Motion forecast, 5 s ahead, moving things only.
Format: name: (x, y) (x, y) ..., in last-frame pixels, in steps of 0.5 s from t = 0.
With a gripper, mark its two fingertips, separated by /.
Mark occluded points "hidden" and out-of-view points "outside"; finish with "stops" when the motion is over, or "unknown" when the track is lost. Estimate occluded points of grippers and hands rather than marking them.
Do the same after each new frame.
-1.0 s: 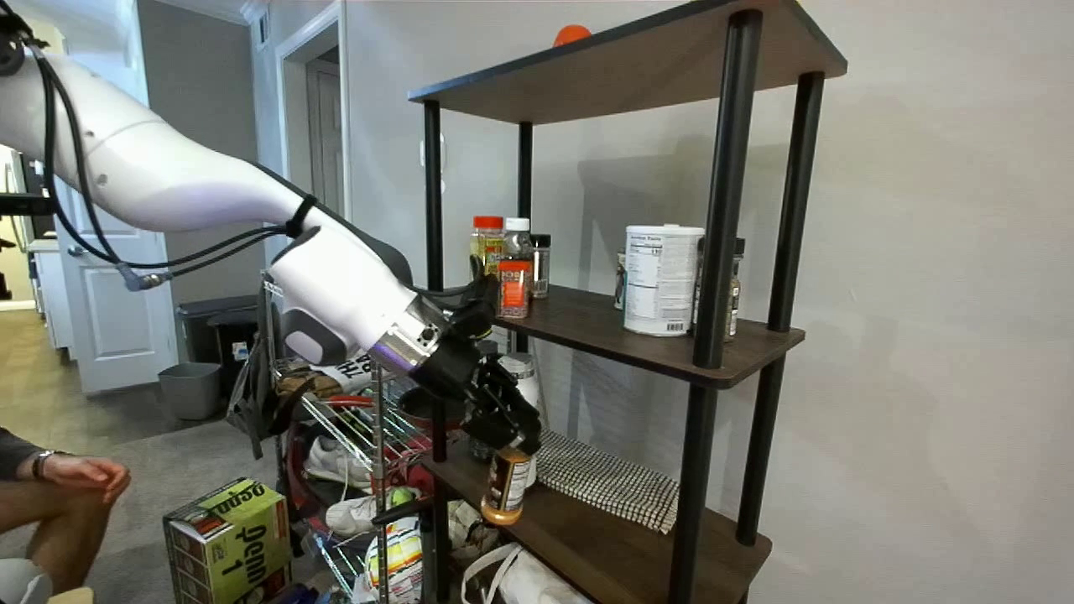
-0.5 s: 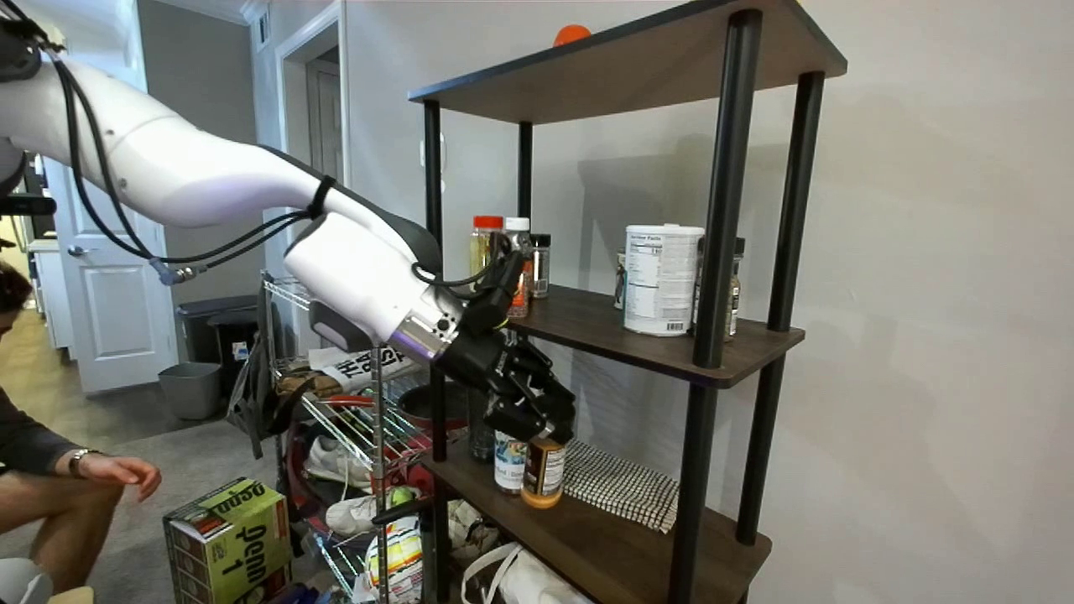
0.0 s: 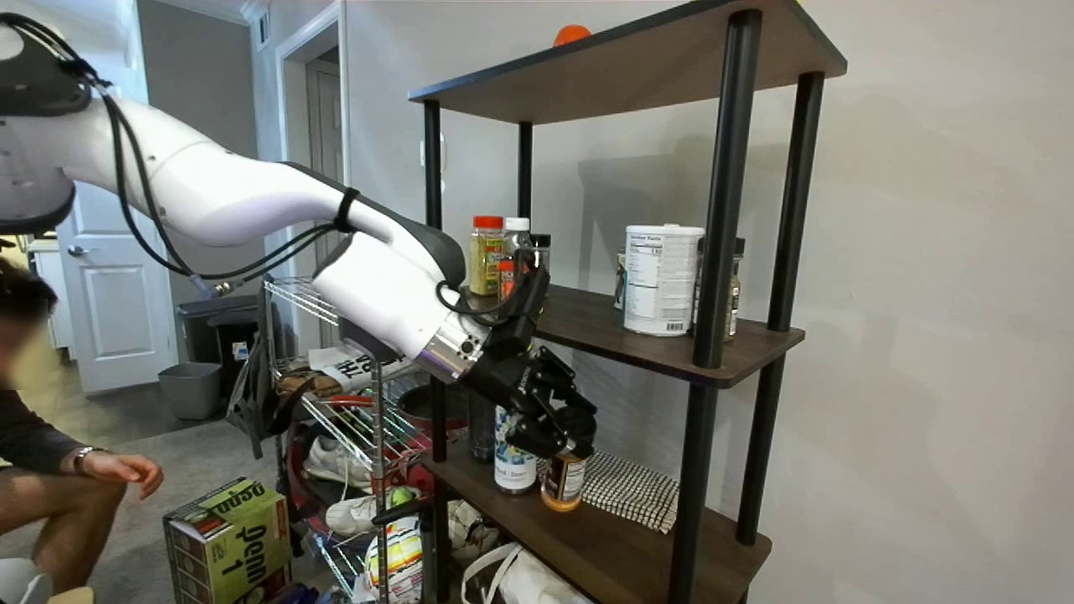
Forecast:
orange spice jar with black lid: (567, 463) (580, 453) (591, 440) (593, 400) (600, 346) (605, 296) (611, 276) (625, 287) (634, 294) stops
gripper: (593, 416)/(589, 452) (614, 402)/(611, 439) (614, 382)/(610, 420) (613, 328)/(613, 359) (613, 272)/(618, 294) (617, 224)/(629, 232) (620, 211)/(636, 215) (637, 235)/(655, 241) (650, 237)/(670, 243) (654, 237)/(674, 243) (641, 242)/(671, 252)

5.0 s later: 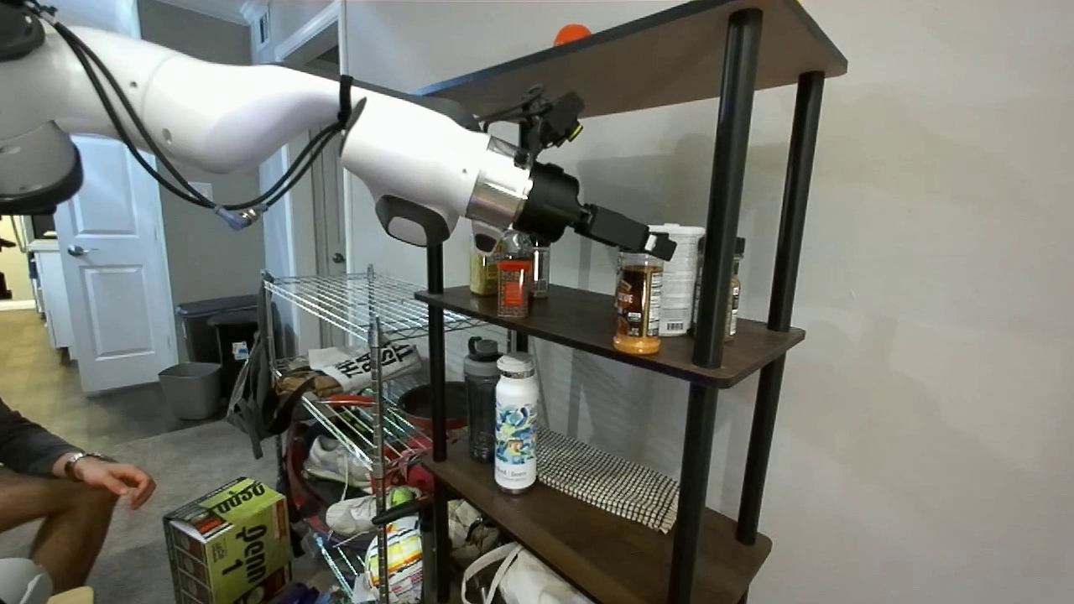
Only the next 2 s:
gripper: (641, 242)/(671, 252) (644, 238)/(674, 247) (645, 186)/(675, 186) (618, 194)/(641, 198) (544, 212)/(550, 224)

